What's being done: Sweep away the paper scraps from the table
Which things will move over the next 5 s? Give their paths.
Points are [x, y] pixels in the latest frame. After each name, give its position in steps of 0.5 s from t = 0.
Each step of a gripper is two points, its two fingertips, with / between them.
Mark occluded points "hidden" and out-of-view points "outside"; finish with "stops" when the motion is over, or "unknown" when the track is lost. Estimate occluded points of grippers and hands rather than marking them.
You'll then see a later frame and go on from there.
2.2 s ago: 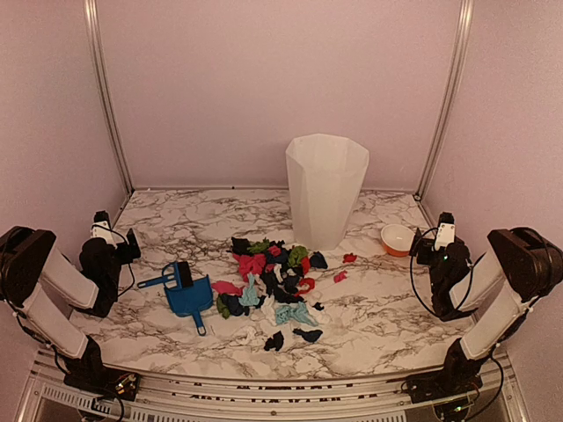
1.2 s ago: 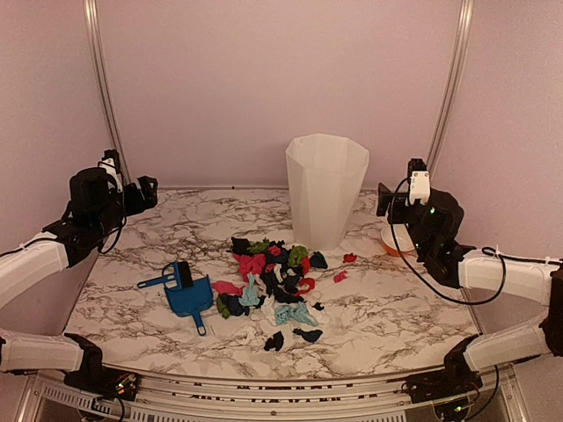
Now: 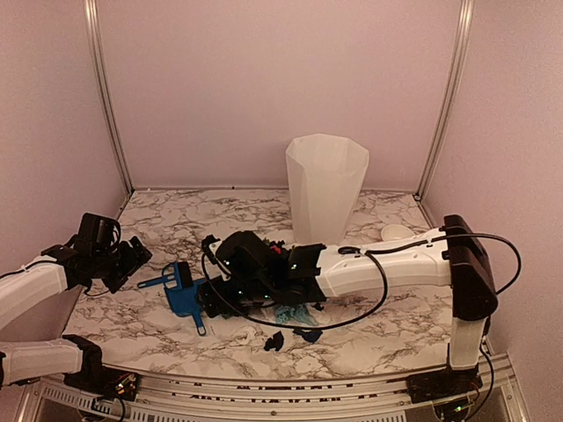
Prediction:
blue dustpan: [190, 300] [190, 300] [190, 299] [193, 293] [260, 290] [325, 296] [342, 302] stops
blue hand brush: [172, 277] [172, 277] [172, 277] [172, 277] [172, 277] [174, 277] [176, 275] [189, 279] stops
robot's left gripper: [127, 276]/[150, 254] [125, 269]/[148, 246] [128, 267]/[151, 245] [131, 264]/[153, 243] [125, 275]/[142, 259] [132, 282]/[151, 270] [153, 272]/[174, 266] [169, 270]/[193, 265] [133, 276]/[153, 260] [129, 279]/[148, 262] [132, 283]/[151, 265]
robot's right gripper: [197, 298]/[226, 285] [186, 325]/[208, 315] [196, 324]/[204, 320] [213, 311]/[219, 308] [286, 304]/[291, 301] [351, 315]/[357, 312] [351, 309]/[373, 302] [271, 288]/[291, 274] [197, 309]/[203, 295] [191, 293]/[195, 283] [189, 300]/[191, 294]

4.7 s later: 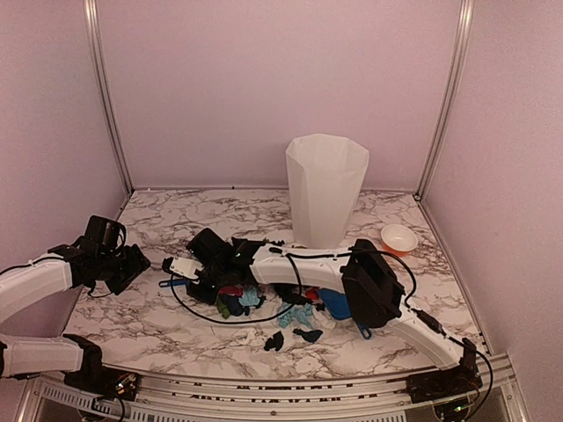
blue hand brush: [193, 280] [188, 284] [188, 283] [187, 281] [187, 280] [188, 281] [196, 288] [200, 291] [200, 292] [201, 297] [208, 307]
elongated pink paper scrap: [228, 288] [228, 288] [228, 288] [228, 288] [228, 288] [229, 289] hidden [238, 295] [237, 295] [238, 297] [242, 302]
small light blue paper scrap: [250, 293] [250, 293] [250, 293] [250, 293] [250, 293] [250, 293] [257, 299] [259, 301] stops
green paper scrap: [223, 307] [223, 307] [223, 307] [223, 307] [223, 307] [223, 307] [225, 310] [228, 312] [229, 312] [230, 313] [239, 320]
navy paper scrap: [235, 305] [235, 305] [235, 305] [235, 305] [235, 305] [235, 305] [245, 312] [248, 317] [247, 317] [247, 317] [257, 320]
robot's left gripper: [130, 279]/[149, 262] [134, 284]/[152, 266] [139, 289]/[153, 268] [152, 272]/[159, 255] [144, 269]/[156, 255] [169, 270]/[184, 262] [191, 277]/[206, 269] [184, 255]/[198, 242] [145, 277]/[159, 262] [145, 285]/[159, 270] [154, 297]/[168, 284]
robot's right gripper: [190, 296]/[194, 286] [189, 297]/[189, 296] [190, 296]/[190, 296] [185, 283]/[185, 283] [187, 273]/[200, 263] [198, 279]/[215, 268] [217, 289]/[234, 277] [211, 301]/[223, 284] [195, 288]/[202, 272] [198, 298]/[203, 283] [208, 309]/[214, 297]

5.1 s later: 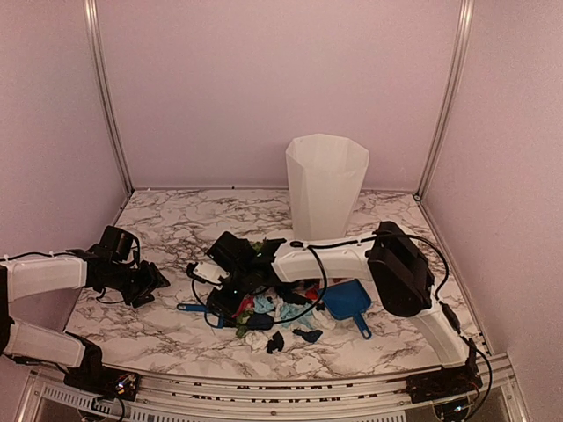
blue hand brush: [211, 310] [211, 310] [211, 309] [207, 307] [205, 300] [203, 291] [203, 290] [203, 286] [210, 253] [217, 234] [223, 225]
elongated pink paper scrap: [243, 304] hidden hidden hidden hidden [239, 297] [239, 297] [239, 297] hidden [235, 293] [235, 293]
robot's left gripper: [154, 297]/[168, 283] [152, 296]/[167, 282] [152, 296]/[166, 282] [155, 303]/[168, 288] [162, 300]/[172, 284] [170, 290]/[177, 276] [176, 290]/[180, 281] [185, 275]/[185, 274] [186, 225]/[186, 225] [208, 201]/[210, 201] [225, 203]/[226, 203]
robot's right gripper: [212, 310]/[219, 298] [207, 326]/[213, 315] [210, 325]/[213, 320] [208, 322]/[209, 322] [206, 312]/[206, 312] [203, 302]/[203, 302] [202, 301]/[202, 301] [203, 303]/[212, 297] [271, 294]/[297, 279] [357, 326]/[386, 315] [351, 332]/[374, 323]

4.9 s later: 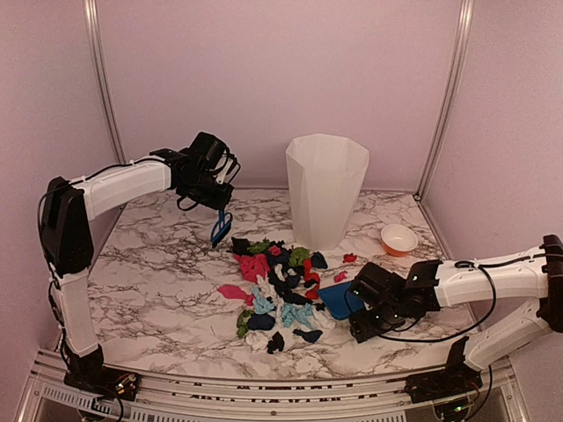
blue dustpan: [345, 302] [343, 305] [337, 313] [348, 347] [316, 331] [291, 299] [283, 285] [276, 267] [270, 250] [264, 214] [273, 186]
blue hand brush: [221, 225] [231, 227] [241, 231] [243, 233] [256, 239] [261, 251] [258, 253] [247, 234] [236, 215] [236, 176] [229, 170]
elongated pink paper scrap: [235, 293] [235, 293] [235, 293] [235, 293] [231, 291] [220, 288] [215, 288] stops
large pink paper scrap: [251, 266] [251, 266] [251, 266] [251, 266] [257, 267] [269, 264] [273, 256] [266, 237] [260, 218] [255, 183] [265, 157]
large light blue paper scrap: [296, 314] [296, 314] [296, 314] [296, 314] [290, 309] [279, 294] [274, 285] [267, 267] [260, 249] [252, 214] [266, 185]
small light blue paper scrap: [262, 302] [262, 302] [262, 302] [262, 302] [257, 301] [245, 284] [240, 281] stops
navy paper scrap: [260, 322] [260, 322] [260, 322] [260, 322] [256, 320] [250, 316] stops
robot's left gripper: [223, 202]/[224, 203] [234, 206]/[235, 206] [246, 210]/[247, 211] [249, 211]/[250, 212] [263, 219]/[264, 220] [271, 230]/[272, 230] [264, 227]/[265, 228] [251, 208]/[252, 209] [237, 189]/[239, 190] [235, 145]/[236, 145] [225, 140]/[227, 140]
robot's right gripper: [352, 331]/[376, 322] [356, 329]/[361, 327] [358, 339]/[364, 336] [377, 374]/[382, 369] [338, 350]/[344, 346] [307, 316]/[312, 312] [303, 302]/[309, 298] [301, 290]/[307, 286] [291, 270]/[296, 266] [281, 236]/[287, 232] [294, 211]/[300, 207]

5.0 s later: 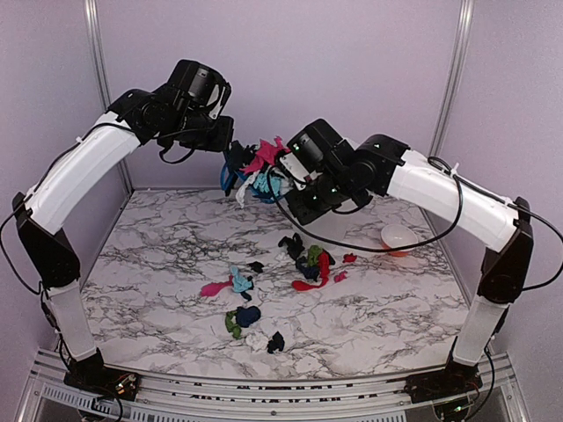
blue dustpan: [274, 184] [287, 168] [322, 138] [350, 136] [349, 125] [356, 107] [344, 109] [344, 142] [367, 211] [375, 260] [358, 268]
blue hand brush: [229, 170] [225, 188] [217, 200] [219, 204] [219, 206] [225, 201] [246, 185] [270, 177] [274, 203] [266, 232] [259, 253]
large pink paper scrap: [266, 155] [280, 140] [317, 111] [336, 116] hidden hidden hidden hidden hidden hidden hidden
large light blue paper scrap: [267, 183] [285, 166] [319, 137] [345, 137] hidden hidden hidden hidden hidden hidden hidden
robot's left gripper: [225, 140]/[227, 140] [221, 156]/[223, 157] [215, 172]/[216, 172] [215, 175]/[217, 175] [215, 177]/[216, 177] [219, 173]/[220, 173] [232, 160]/[233, 160] [251, 163]/[252, 162] [257, 200]/[257, 199] [244, 224]/[244, 223] [239, 240]/[240, 239]
robot's right gripper: [294, 211]/[300, 207] [308, 195]/[314, 192] [339, 165]/[345, 162] [373, 155]/[379, 151] [369, 155]/[372, 150] [378, 140]/[381, 135] [368, 142]/[374, 138] [364, 177]/[371, 174] [382, 251]/[388, 249] [386, 285]/[392, 284] [365, 291]/[370, 290]

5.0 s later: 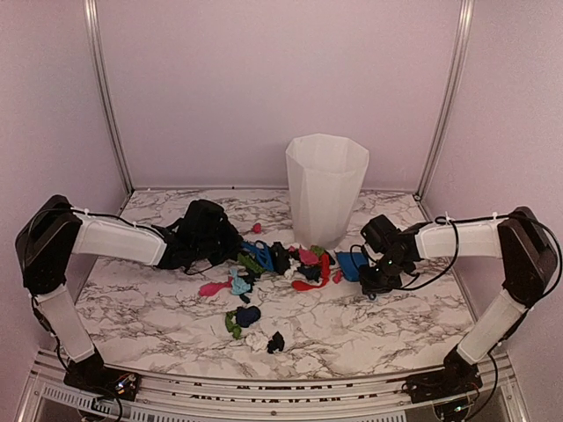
blue dustpan: [357, 268] [315, 284] [334, 277] [331, 317] [313, 322] [288, 303] [283, 293] [285, 281] [284, 266] [278, 233] [280, 184]
blue hand brush: [259, 254] [249, 243] [222, 226] [221, 226] [242, 237] [258, 254] [254, 252] [238, 229] [222, 212] [212, 219] [212, 227]
elongated pink paper scrap: [215, 288] [209, 288] [208, 288] [208, 288] [207, 288] [202, 288] stops
small light blue paper scrap: [239, 283] [234, 284] [234, 284] [234, 284] [233, 285] [228, 289] stops
long red paper scrap: [317, 276] [280, 298] [280, 298] [280, 298] [279, 298] [274, 294] [276, 286] [263, 273] [260, 258] [249, 222] [251, 173]
robot's left gripper: [239, 240]/[240, 239] [225, 227]/[226, 226] [208, 204]/[209, 204] [208, 197]/[210, 197] [243, 215]/[244, 215] [259, 235]/[260, 236] [251, 233]/[252, 233] [235, 207]/[237, 207] [213, 187]/[214, 187] [201, 194]/[202, 194] [200, 201]/[201, 201]
robot's right gripper: [363, 291]/[369, 291] [330, 307]/[336, 305] [348, 299]/[354, 297] [353, 344]/[359, 341] [338, 350]/[343, 346] [309, 325]/[313, 321] [303, 313]/[308, 310] [303, 301]/[308, 298] [304, 289]/[309, 285] [295, 259]/[301, 255] [303, 210]/[309, 207]

